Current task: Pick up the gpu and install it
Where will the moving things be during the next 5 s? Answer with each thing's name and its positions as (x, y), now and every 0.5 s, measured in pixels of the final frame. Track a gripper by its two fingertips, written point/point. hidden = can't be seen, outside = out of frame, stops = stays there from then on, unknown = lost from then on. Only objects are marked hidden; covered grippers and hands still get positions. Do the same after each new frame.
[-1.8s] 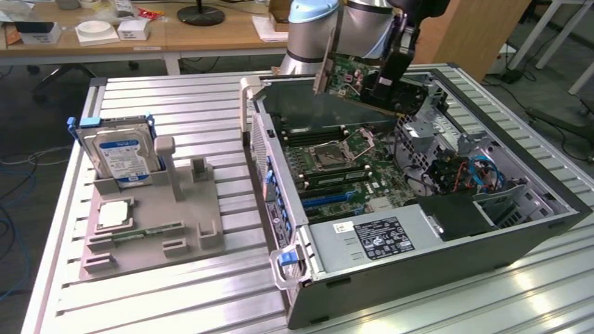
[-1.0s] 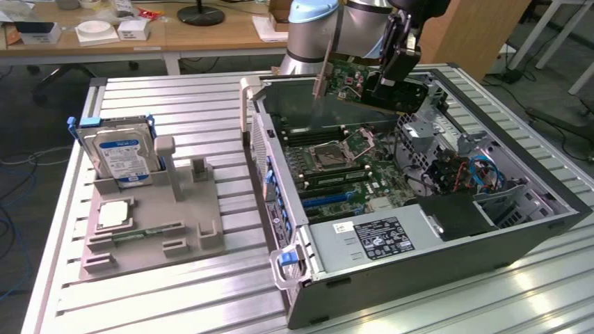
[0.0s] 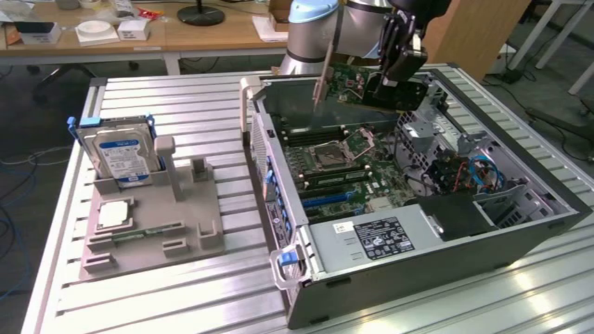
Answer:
green graphics card with black cooler: (371, 87) (371, 88) (372, 89) (372, 89) (372, 90) (372, 92) (373, 95) (373, 97) stops
gripper: (378, 91)/(380, 98) (378, 91)/(380, 98) (380, 91)/(382, 97) (380, 91)/(382, 98) (380, 93)/(383, 100) (381, 94)/(385, 101) (382, 95)/(386, 102) (381, 99)/(385, 105) (380, 102)/(384, 108) stops

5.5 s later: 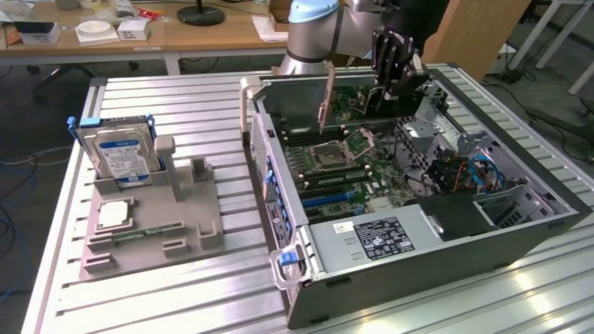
green graphics card with black cooler: (372, 101) (372, 102) (371, 103) (369, 104) (368, 106) (366, 108) (365, 110) (363, 112) (362, 114) stops
gripper: (378, 103)/(382, 110) (377, 103)/(381, 110) (377, 105)/(381, 112) (375, 106)/(379, 113) (373, 106)/(376, 113) (371, 107)/(375, 114) (370, 109)/(374, 116) (369, 112)/(373, 119) stops

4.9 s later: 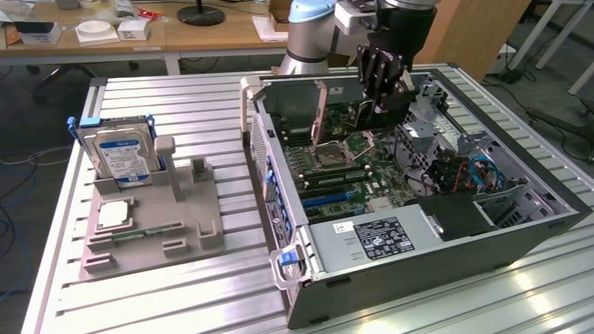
green graphics card with black cooler: (361, 117) (360, 117) (360, 117) (360, 118) (359, 118) (359, 119) (358, 120) (358, 122) (357, 124) stops
gripper: (367, 115)/(372, 122) (367, 115)/(372, 122) (367, 116)/(372, 122) (367, 116)/(371, 123) (367, 116)/(371, 123) (366, 117)/(371, 124) (365, 120)/(370, 127) (364, 122)/(368, 129) stops

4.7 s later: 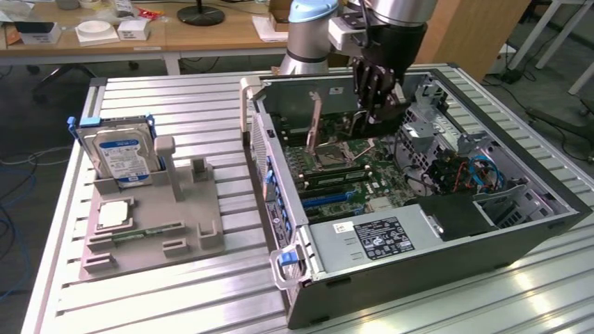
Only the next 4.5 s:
green graphics card with black cooler: (355, 126) (354, 128) (353, 129) (352, 131) (351, 131) (349, 133) (350, 134) (351, 136) stops
gripper: (362, 124)/(366, 131) (361, 125)/(365, 132) (360, 127)/(364, 133) (359, 130)/(363, 137) (358, 131)/(362, 138) (356, 132)/(360, 140) (356, 134)/(360, 141) (357, 136)/(361, 143) (358, 138)/(362, 146) (359, 141)/(363, 148)

